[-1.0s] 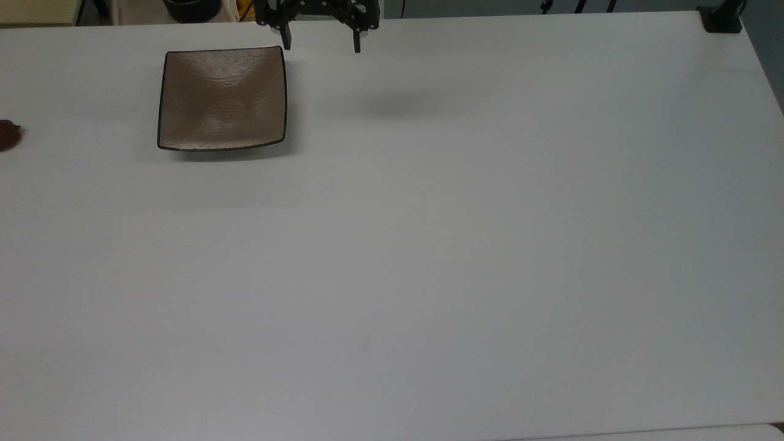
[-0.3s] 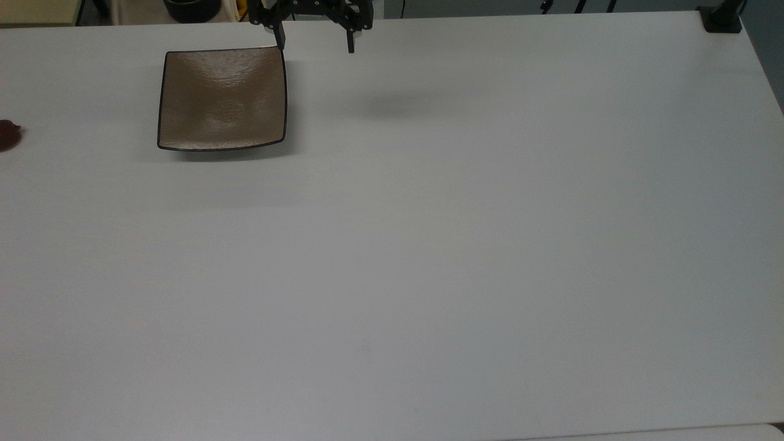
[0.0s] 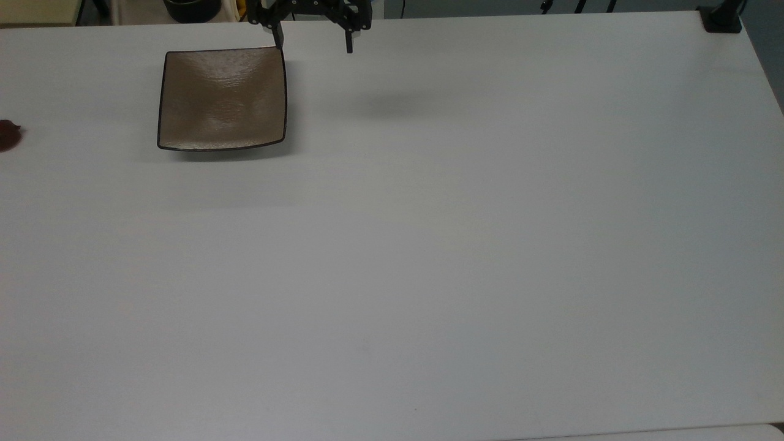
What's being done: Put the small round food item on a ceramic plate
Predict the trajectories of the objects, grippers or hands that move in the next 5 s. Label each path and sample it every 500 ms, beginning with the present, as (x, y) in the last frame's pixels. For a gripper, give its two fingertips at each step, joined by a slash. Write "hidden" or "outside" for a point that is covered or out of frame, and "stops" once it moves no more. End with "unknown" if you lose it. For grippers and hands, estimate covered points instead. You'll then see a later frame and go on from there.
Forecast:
small reddish-brown food item: (4, 135) (4, 135) (4, 135) (4, 135) (4, 135) (4, 135) (4, 134) (3, 131) (1, 128) (0, 118) (51, 85)
gripper: (283, 43)/(347, 47) (235, 41)/(300, 53) (115, 45)/(186, 56) (43, 86)/(106, 74) outside/(29, 65) outside/(5, 89) outside outside outside outside (34, 84)/(40, 82)

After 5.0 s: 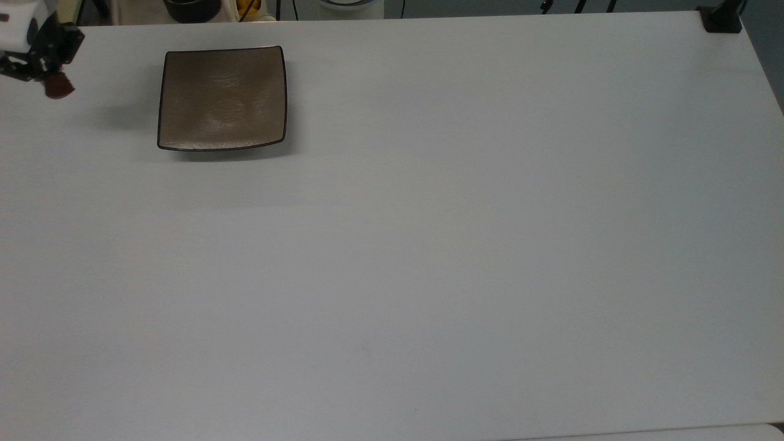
small reddish-brown food item: (56, 82) (123, 67) (183, 71) (231, 114) stops
gripper: (43, 83)/(49, 80) (121, 68)/(127, 65) (182, 73)/(188, 71) (173, 74)/(207, 63) (173, 57)/(231, 46) (250, 46)/(312, 49) (304, 38)/(367, 40) (288, 39)/(351, 42) (289, 39)/(352, 41) (288, 40)/(350, 42) (281, 39)/(343, 42)

